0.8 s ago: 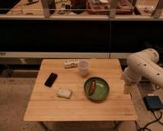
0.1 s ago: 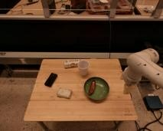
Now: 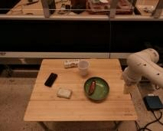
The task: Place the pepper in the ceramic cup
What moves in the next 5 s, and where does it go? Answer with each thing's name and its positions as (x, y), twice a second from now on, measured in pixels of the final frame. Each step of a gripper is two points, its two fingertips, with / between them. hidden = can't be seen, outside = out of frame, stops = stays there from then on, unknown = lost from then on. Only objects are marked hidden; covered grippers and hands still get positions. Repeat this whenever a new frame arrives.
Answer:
robot's right gripper: (125, 93)/(121, 78) (125, 93)/(121, 78) (125, 93)/(121, 77) (119, 90)/(112, 75) (115, 88)/(104, 76) (112, 85)/(101, 74) (102, 83)/(89, 76) (102, 88)/(89, 81) (100, 89)/(88, 83) (99, 87)/(87, 81) (100, 86)/(88, 81)

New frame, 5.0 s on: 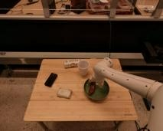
dark red pepper: (92, 88) (92, 88) (93, 88) (96, 87) (96, 82) (94, 75) (92, 68) (91, 60) (90, 56) (88, 59) (86, 61)
robot's right gripper: (100, 86)/(88, 81) (98, 84)/(90, 81) (98, 86)/(90, 82) (102, 84)/(94, 79) (104, 82)/(96, 76) (100, 75)/(96, 71) (98, 62)/(95, 58) (96, 55)/(95, 50) (96, 55)/(94, 51) (94, 58)/(92, 53) (94, 63)/(89, 52)

